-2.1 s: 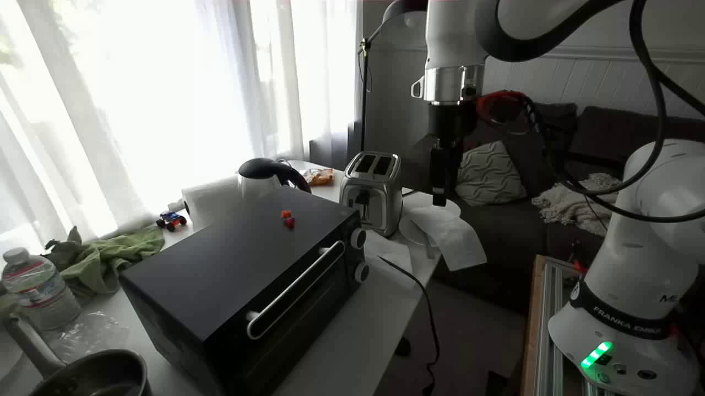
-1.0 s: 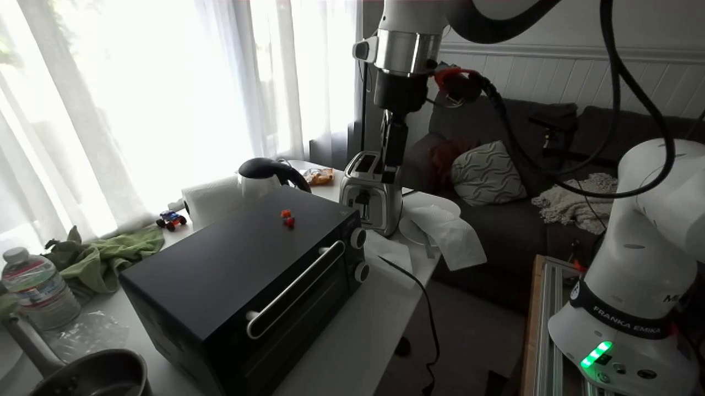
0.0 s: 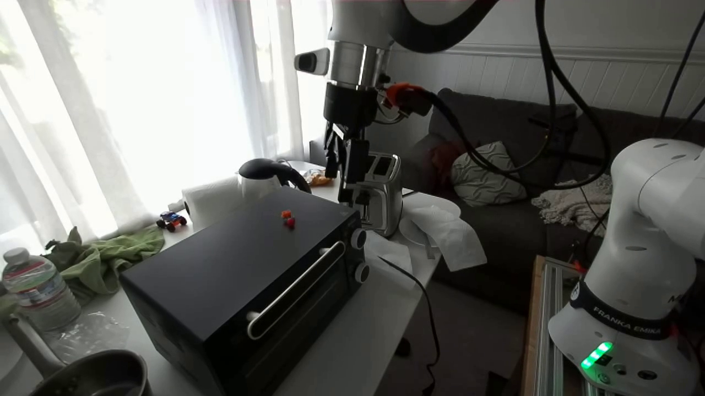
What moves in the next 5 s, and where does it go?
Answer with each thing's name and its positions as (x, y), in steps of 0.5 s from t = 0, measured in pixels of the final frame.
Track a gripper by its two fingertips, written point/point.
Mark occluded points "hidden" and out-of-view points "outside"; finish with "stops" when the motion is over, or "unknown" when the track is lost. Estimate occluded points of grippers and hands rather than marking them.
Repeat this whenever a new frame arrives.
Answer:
toaster oven door: (297, 312) (297, 312) (297, 312) (297, 312) (297, 312) (301, 315) (306, 320) (311, 324) (316, 328) (321, 334) (327, 340)
gripper: (331, 177)/(343, 199) (328, 184)/(347, 207) (333, 214)/(367, 230) (331, 232)/(367, 245) (325, 240)/(361, 252) (330, 247)/(367, 256) (345, 252)/(386, 256) (363, 259)/(405, 258) (372, 268)/(413, 263) (380, 273)/(421, 266) (389, 279)/(430, 270)

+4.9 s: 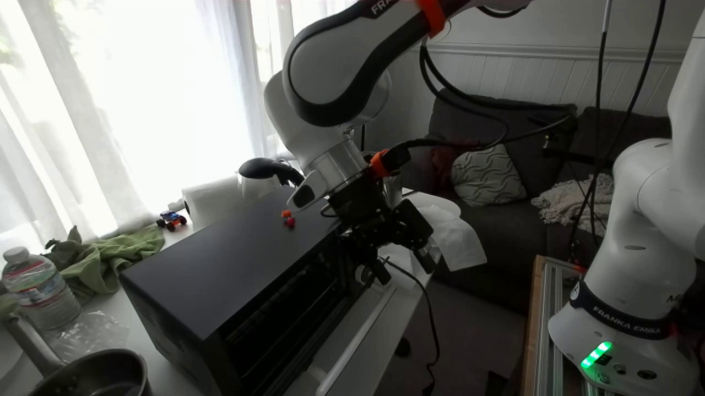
toaster oven door: (327, 340) (328, 341) (328, 341) (328, 341) (328, 341) (328, 341) (328, 341) (328, 341) (342, 353) (356, 365) (357, 366)
gripper: (389, 279)/(430, 270) (393, 280)/(434, 269) (408, 281)/(449, 265) (410, 280)/(451, 263) (402, 266)/(446, 252) (378, 253)/(420, 249) (363, 255)/(400, 258) (362, 269)/(400, 271) (376, 280)/(417, 275) (379, 281)/(421, 275) (365, 272)/(406, 269)

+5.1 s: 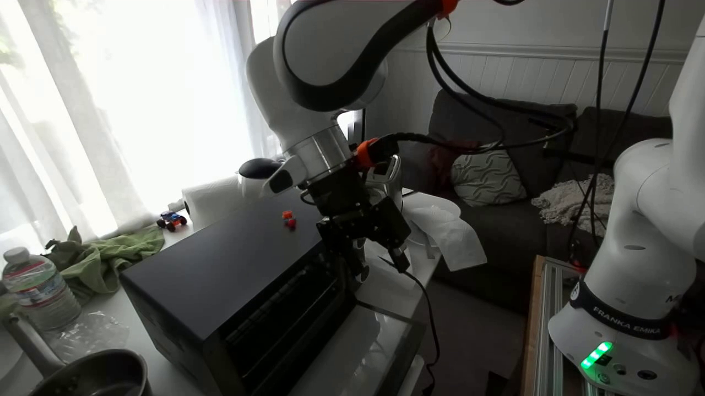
gripper: (361, 270)/(402, 268) (329, 261)/(370, 268) (303, 254)/(346, 270) (299, 260)/(345, 274) (255, 299)/(316, 317) (178, 330)/(249, 354) (177, 372)/(247, 384) (167, 382)/(240, 393) outside outside outside

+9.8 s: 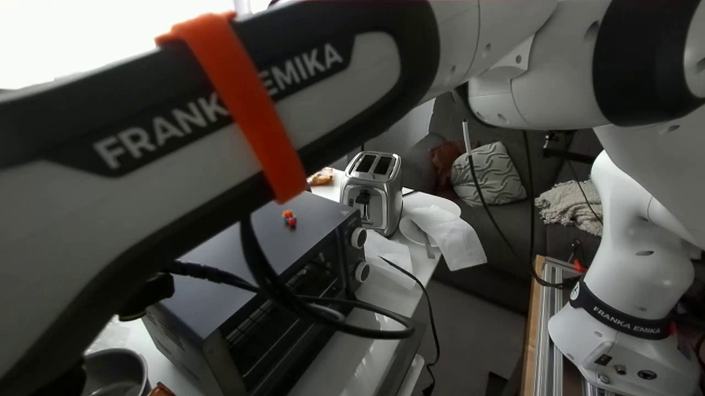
orange snack bag: (160, 394) (177, 390) (219, 383) (247, 377) (255, 375) (286, 372) (344, 364) (371, 360) (387, 354) (386, 347) (369, 329)
gripper: outside outside outside (230, 393)/(231, 394) (230, 393)/(231, 394) (263, 391)/(264, 391) (332, 360)/(333, 361) (359, 349)/(360, 350) (381, 341)/(382, 342) (380, 335)/(380, 336) (363, 320)/(364, 320)

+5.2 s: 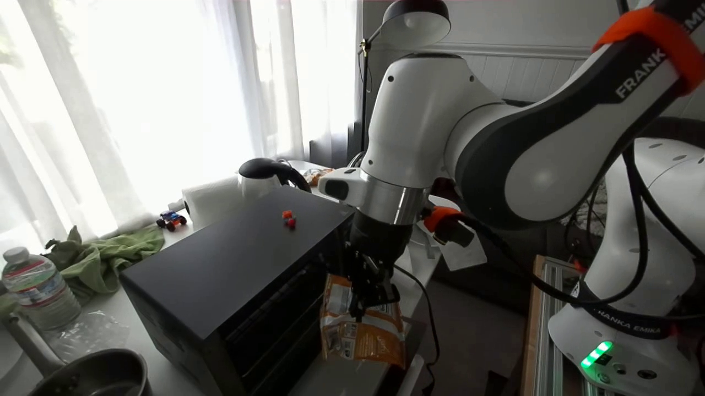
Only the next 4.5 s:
orange snack bag: (362, 322) (347, 306) (337, 301) (335, 303) (333, 302) (327, 303) stops
gripper: (356, 313)/(356, 314) (343, 295)/(343, 295) (334, 287)/(334, 287) (333, 287)/(333, 288) (333, 282)/(333, 282) (324, 278)/(324, 278) (315, 282)/(315, 282) (312, 286)/(311, 286) (315, 283)/(309, 294) (324, 278)/(317, 305)

